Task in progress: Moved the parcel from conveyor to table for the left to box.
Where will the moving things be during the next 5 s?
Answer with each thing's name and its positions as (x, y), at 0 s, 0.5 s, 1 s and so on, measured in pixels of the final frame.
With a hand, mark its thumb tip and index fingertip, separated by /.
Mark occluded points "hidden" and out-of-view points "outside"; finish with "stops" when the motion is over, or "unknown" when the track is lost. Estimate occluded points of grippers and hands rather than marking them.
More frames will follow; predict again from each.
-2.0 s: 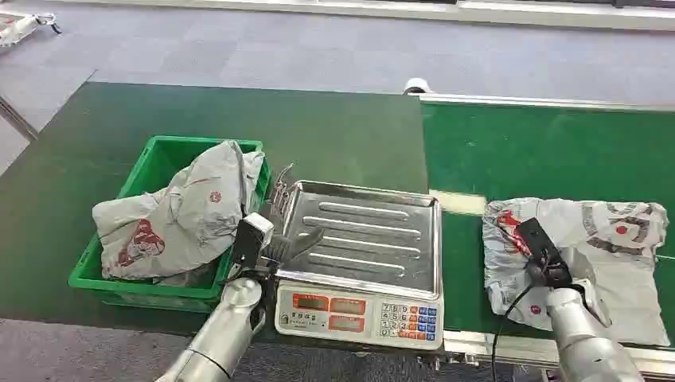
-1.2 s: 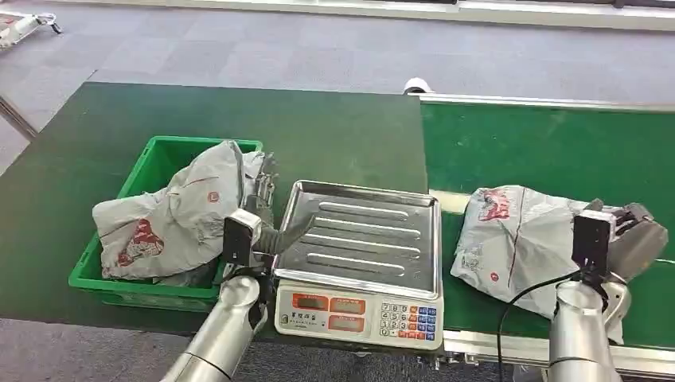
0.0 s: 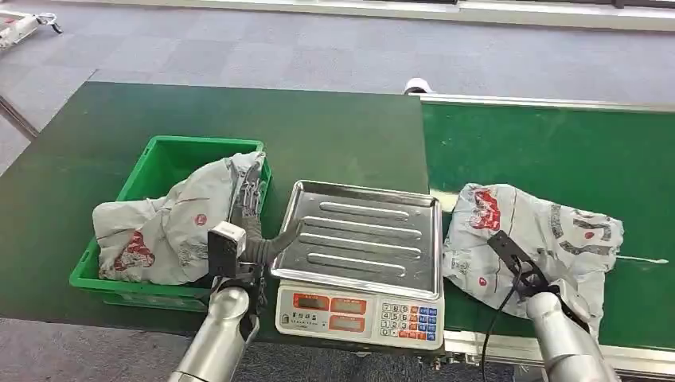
grey SF parcel bag with red print: (532, 253) (522, 253) (517, 253) (550, 187) (521, 144) (407, 147) (336, 202) (324, 222) (342, 212) (338, 225) (340, 227)
left robot hand: (303, 221)/(256, 164) (317, 236)/(281, 181) (315, 240)/(282, 186) (307, 228)/(267, 177) (269, 205)/(207, 155) (206, 173)/(108, 121) (213, 176)/(120, 123) (223, 179)/(135, 129) (225, 182)/(139, 132) (230, 183)/(146, 133) (240, 187)/(162, 136)
right robot hand: (514, 259)/(544, 249) (506, 264)/(536, 255) (496, 248)/(519, 241) (552, 222)/(574, 210) (545, 191)/(564, 177) (448, 166)/(462, 150) (377, 191)/(385, 167) (362, 222)/(366, 187) (371, 217)/(377, 177) (369, 232)/(350, 179) (398, 207)/(393, 152)

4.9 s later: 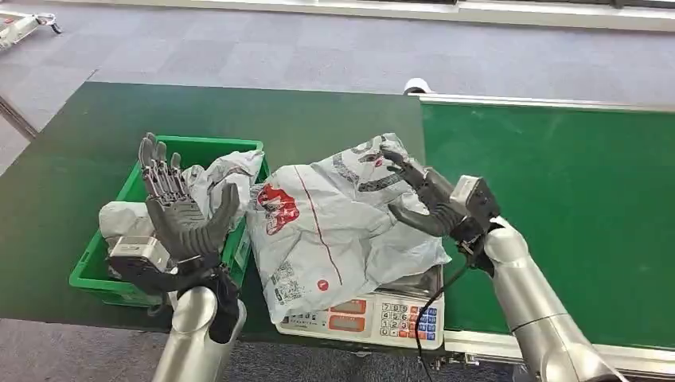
grey SF parcel bag with red print: (340, 227) (342, 227) (345, 226) (348, 225) (354, 224) (362, 221) (309, 190) (81, 187) (43, 287) (125, 218) (169, 186)
left robot hand: (232, 185)/(150, 134) (274, 199)/(211, 143) (316, 213)/(272, 151) (352, 227)/(327, 163) (356, 233)/(344, 190) (353, 224)/(341, 197) (289, 200)/(257, 185) (100, 211)/(51, 195) outside outside (173, 182)/(150, 163)
right robot hand: (389, 206)/(381, 149) (431, 214)/(444, 166) (474, 222)/(507, 184) (506, 229)/(554, 199) (506, 235)/(553, 206) (509, 241)/(555, 213) (512, 245)/(558, 219) (513, 245)/(560, 221) stops

